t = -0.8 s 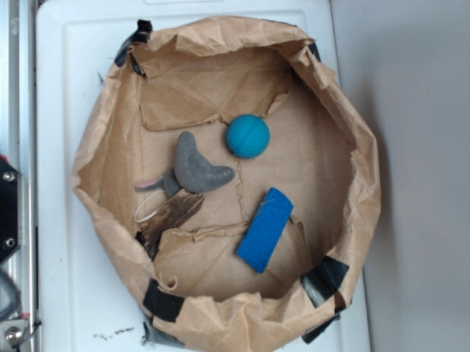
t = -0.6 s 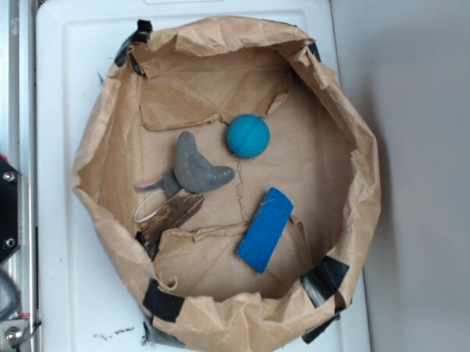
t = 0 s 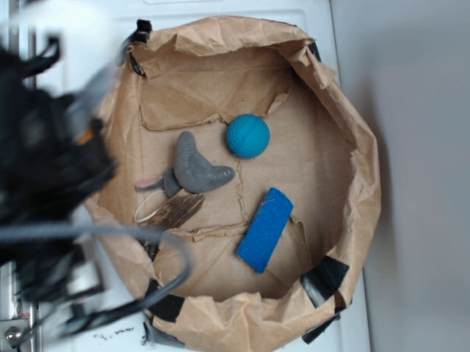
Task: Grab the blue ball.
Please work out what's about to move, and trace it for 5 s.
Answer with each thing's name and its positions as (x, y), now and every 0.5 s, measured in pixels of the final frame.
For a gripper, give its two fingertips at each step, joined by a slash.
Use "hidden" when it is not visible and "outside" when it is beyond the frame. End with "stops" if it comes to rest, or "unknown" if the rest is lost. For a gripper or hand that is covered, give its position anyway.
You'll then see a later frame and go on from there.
gray plush animal: (188, 172) hidden (188, 172) (188, 172) (187, 171) (170, 168) (160, 166) (175, 156) (180, 152) stops
brown piece of wood: (170, 217) (170, 217) (170, 217) (170, 217) (168, 217) (157, 211) (151, 208) (160, 205) (162, 201) stops
black robot gripper: (73, 253)/(73, 172) (218, 213)/(216, 135) (279, 160)/(267, 97) (279, 149)/(266, 95) (243, 160)/(231, 110) (203, 172)/(198, 128) (184, 171)/(178, 122) (194, 164)/(183, 112) (204, 158)/(192, 104) (209, 155)/(196, 100) (233, 149)/(219, 94)

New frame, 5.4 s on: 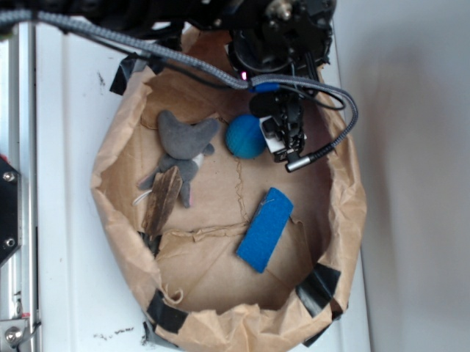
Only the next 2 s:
black robot gripper: (278, 139)/(263, 82) (268, 150)/(254, 95) (252, 164)/(241, 111) (237, 175)/(228, 124) (232, 172)/(224, 124)

